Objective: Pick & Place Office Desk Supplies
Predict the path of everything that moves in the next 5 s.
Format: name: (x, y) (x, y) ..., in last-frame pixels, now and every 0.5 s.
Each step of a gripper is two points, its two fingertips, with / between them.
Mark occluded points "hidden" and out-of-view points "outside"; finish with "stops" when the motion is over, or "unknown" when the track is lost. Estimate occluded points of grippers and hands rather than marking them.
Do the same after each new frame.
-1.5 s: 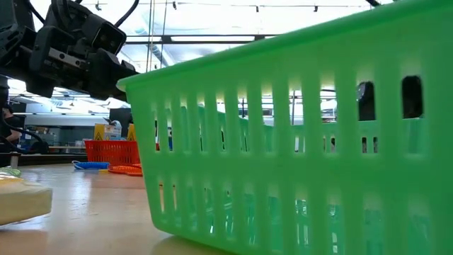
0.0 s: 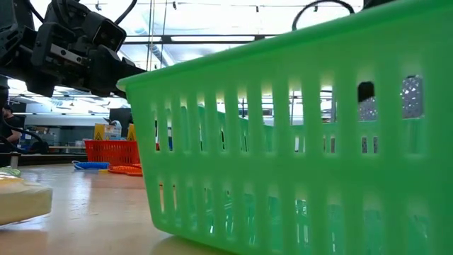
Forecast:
black mesh desk organizer: (391, 106) hidden hidden hidden hidden hidden hidden hidden (276, 115) stops
robot's right gripper: (340, 106)/(340, 106) (297, 83)/(297, 83) (272, 93)/(272, 93) (268, 123)/(268, 123) (234, 52)/(235, 52) (236, 77)/(250, 82) (254, 97)/(268, 97) (251, 102)/(266, 100) (252, 126)/(253, 126) (279, 127)/(279, 127) (313, 152)/(313, 151)

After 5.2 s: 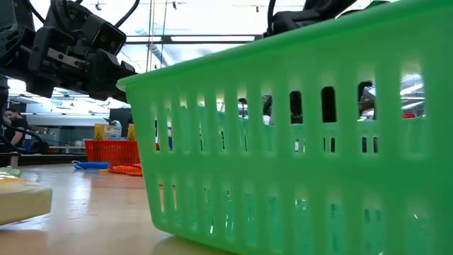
black mesh desk organizer: (280, 115) (272, 114) (264, 112) stops
robot's left gripper: (152, 83)/(151, 83) (150, 88)/(150, 88) (150, 89)/(149, 89) (150, 90)/(150, 89) (150, 89)/(150, 89) (148, 95)/(148, 95) (148, 95)/(148, 95) (146, 100)/(145, 100) (145, 102)/(145, 102) stops
robot's right gripper: (323, 160)/(323, 160) (335, 177)/(331, 173) (336, 173)/(325, 162) (306, 145)/(298, 136) (274, 137)/(271, 129) (253, 140)/(249, 136) (227, 122)/(226, 112) (210, 122)/(209, 121) (223, 110)/(214, 120) (238, 30)/(223, 70) (378, 119)/(357, 129)

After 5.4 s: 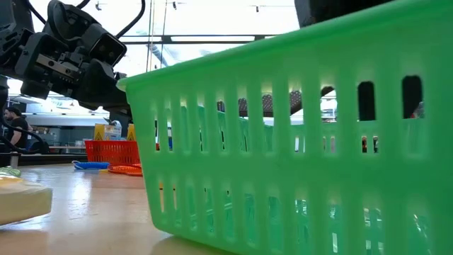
robot's left gripper: (143, 100)/(142, 99) (141, 99)/(141, 98) (142, 95)/(141, 94) (141, 94)/(140, 94) (141, 95)/(140, 95) (141, 95)/(140, 95) (140, 95)/(139, 94) (139, 97)/(138, 96) (139, 92)/(138, 92) (138, 91)/(137, 90) (136, 91)/(135, 91)
robot's right gripper: (388, 133)/(365, 131) (408, 196)/(382, 181) (397, 174)/(378, 162) (390, 199)/(373, 188) (390, 188)/(389, 187) (398, 124)/(398, 124) (367, 107)/(367, 106) (347, 79)/(347, 79) (279, 4)/(279, 4) outside outside

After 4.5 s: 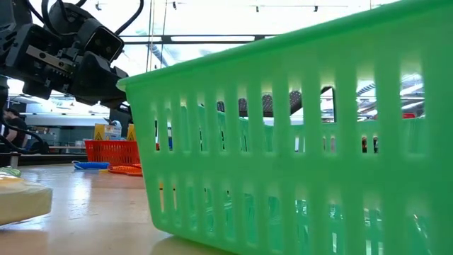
robot's left gripper: (138, 91)/(137, 90) (136, 91)/(135, 91) (136, 91)/(135, 91) (135, 93)/(134, 92) (127, 89)/(126, 89) (126, 89)/(125, 88) (124, 88)/(123, 88) stops
robot's right gripper: outside outside (318, 33)/(318, 33) (304, 65)/(304, 65) (310, 83)/(310, 83) (322, 90)/(322, 90) (328, 92)/(328, 92) (330, 101)/(330, 101) (335, 108)/(335, 108) (338, 121)/(338, 121) (367, 152)/(367, 152)

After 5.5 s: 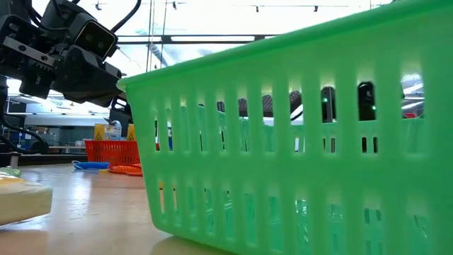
black mesh desk organizer: (260, 112) (260, 112) (260, 112) (259, 112) (258, 112) (253, 112) stops
robot's right gripper: (358, 150)/(358, 150) (346, 135)/(346, 135) (347, 135)/(347, 135) (331, 127)/(332, 127) (316, 127)/(326, 124) (302, 125)/(313, 124) (319, 138)/(327, 137) (340, 160)/(346, 159) (336, 160)/(342, 159) (339, 163)/(343, 161) (344, 176)/(346, 175)

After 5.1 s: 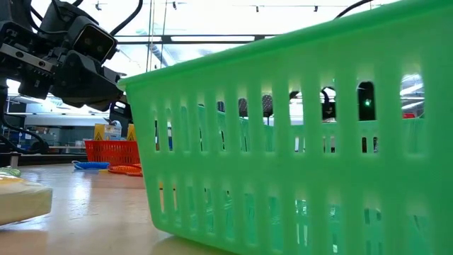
robot's right gripper: (345, 176)/(345, 175) (333, 163)/(333, 163) (321, 126)/(322, 125) (327, 117)/(328, 117) (327, 127)/(327, 127) (326, 141)/(326, 141) (322, 144)/(330, 142) (313, 136)/(322, 134) (331, 142)/(338, 139) (327, 155)/(332, 152) (327, 163)/(330, 160)

